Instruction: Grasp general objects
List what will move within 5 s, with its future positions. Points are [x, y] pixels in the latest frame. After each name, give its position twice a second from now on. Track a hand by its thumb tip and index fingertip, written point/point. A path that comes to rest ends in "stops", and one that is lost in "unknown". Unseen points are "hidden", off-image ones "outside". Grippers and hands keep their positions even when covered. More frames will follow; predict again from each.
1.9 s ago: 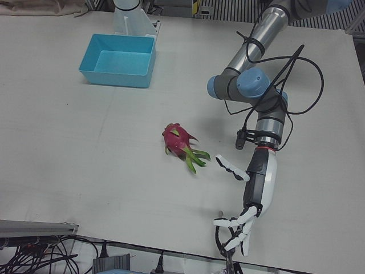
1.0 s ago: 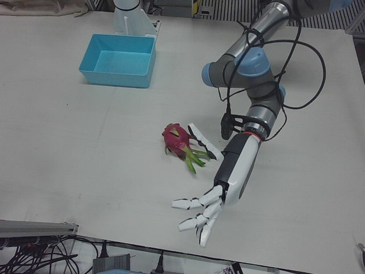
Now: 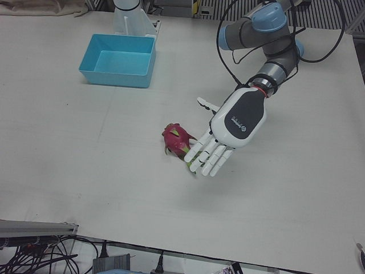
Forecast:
white five-fingered robot hand: [198, 100]/[186, 159] [189, 102]/[170, 152] [180, 104]/[155, 144] [176, 109]/[145, 141] [174, 114]/[137, 140] [175, 115]/[138, 142] [177, 117]/[140, 146] [180, 118]/[146, 149] [183, 119]/[151, 152] [185, 120]/[154, 151] [185, 121]/[158, 150]

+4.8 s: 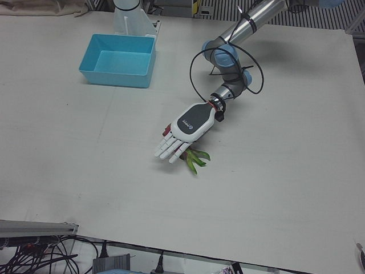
pink dragon fruit with green leaves: [182, 145] [184, 141] [186, 138] [179, 130] [165, 117] [150, 99] [139, 82] [130, 65] [121, 47] hidden hidden
white five-fingered robot hand: [186, 121]/[155, 151] [183, 121]/[161, 149] [180, 120]/[167, 147] [170, 110]/[165, 141] [154, 93]/[155, 130] [144, 73]/[134, 113] [137, 56]/[122, 94] [130, 41]/[114, 74] [123, 25]/[106, 54] [122, 19]/[99, 48] [124, 17]/[93, 48]

